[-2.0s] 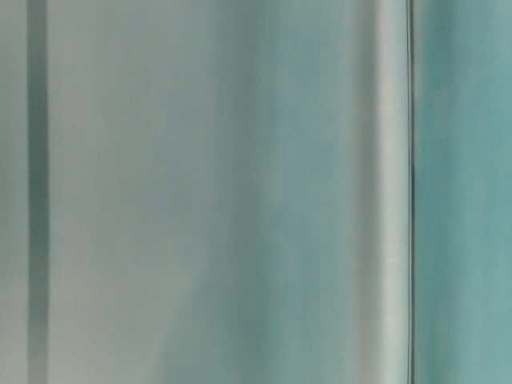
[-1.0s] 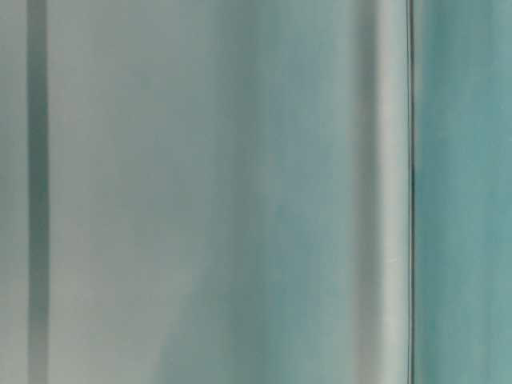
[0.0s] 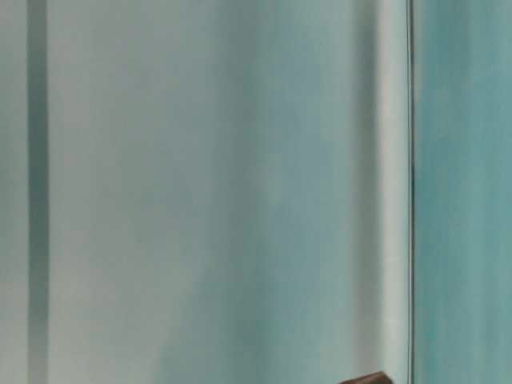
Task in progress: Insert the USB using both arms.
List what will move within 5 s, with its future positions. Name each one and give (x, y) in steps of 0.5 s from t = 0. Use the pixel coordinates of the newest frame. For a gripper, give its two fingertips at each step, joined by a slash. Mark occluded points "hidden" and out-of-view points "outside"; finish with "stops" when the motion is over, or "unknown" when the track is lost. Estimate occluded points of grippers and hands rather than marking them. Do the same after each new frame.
left gripper: (388, 377)/(416, 382) (418, 361)/(448, 382) (429, 354)/(460, 381) (433, 357)/(464, 382) (454, 350)/(492, 378) (487, 321)/(510, 349) (508, 306)/(510, 336) (510, 300)/(510, 330) (510, 291)/(510, 320) (510, 301)/(510, 312) (510, 299)/(510, 309)

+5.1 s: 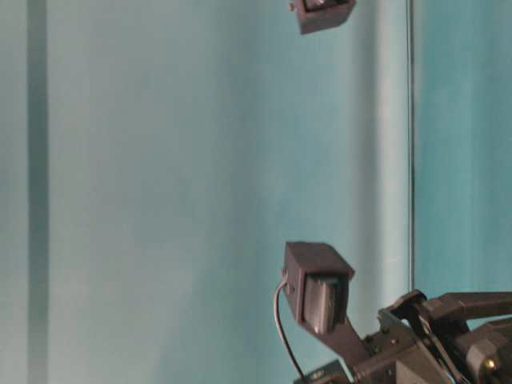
black USB plug: hidden hidden hidden (335, 8) (312, 16) (299, 49) (282, 85) (288, 88) (304, 93) (304, 96) (310, 97)
black USB socket cable: hidden hidden (402, 324) (337, 298) (311, 259) (308, 233) (308, 220) (312, 193) (317, 186) (324, 179) (329, 178)
left gripper: (510, 299)/(510, 309) (480, 314)/(478, 310) (401, 327)/(406, 314) (323, 297)/(349, 288) (292, 245)/(322, 239) (287, 211)/(320, 209) (285, 193)/(321, 193) (286, 162)/(322, 162) (291, 152)/(326, 154) (297, 143)/(332, 144) (303, 139)/(337, 140)
right gripper: outside outside outside outside (302, 17)/(322, 9) (288, 53)/(310, 43) (270, 89)/(294, 80) (276, 92)/(301, 83) (292, 98)/(318, 88) (292, 102)/(318, 93) (298, 105)/(324, 95)

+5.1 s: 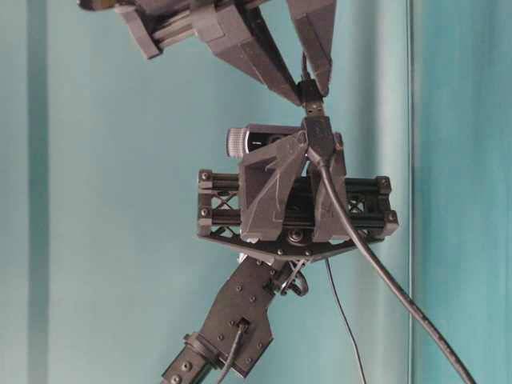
black USB plug: (311, 98) (312, 96) (314, 93) (320, 96) (314, 92) (330, 99) (402, 114) (478, 116) hidden hidden hidden
black USB socket cable: (330, 178) (333, 174) (337, 167) (339, 169) (330, 164) (349, 170) (422, 178) (494, 174) hidden hidden hidden
left gripper: (304, 138)/(338, 140) (306, 132)/(340, 134) (308, 118)/(341, 119) (311, 118)/(344, 119) (305, 115)/(336, 116) (326, 124)/(351, 124) (410, 142)/(420, 142) (501, 152)/(498, 148) (510, 153)/(510, 149) (510, 149)/(510, 147) (470, 175)/(469, 173)
right gripper: (299, 105)/(325, 95) (302, 103)/(326, 94) (304, 105)/(329, 95) (309, 108)/(335, 101) (299, 103)/(332, 96) (257, 70)/(313, 62) (218, 22)/(262, 25) outside outside outside outside

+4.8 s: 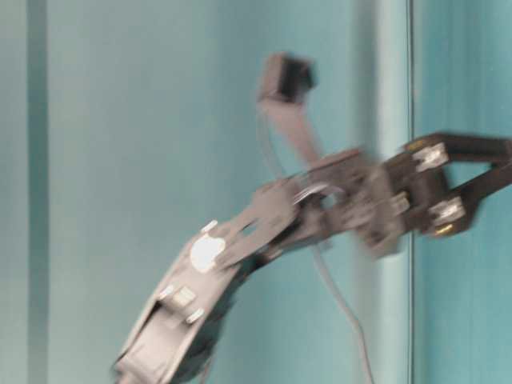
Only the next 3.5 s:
left gripper: (510, 147)/(510, 145) (399, 222)/(397, 222) (286, 296)/(283, 298) (268, 363)/(265, 365) (272, 382)/(270, 382) outside outside outside

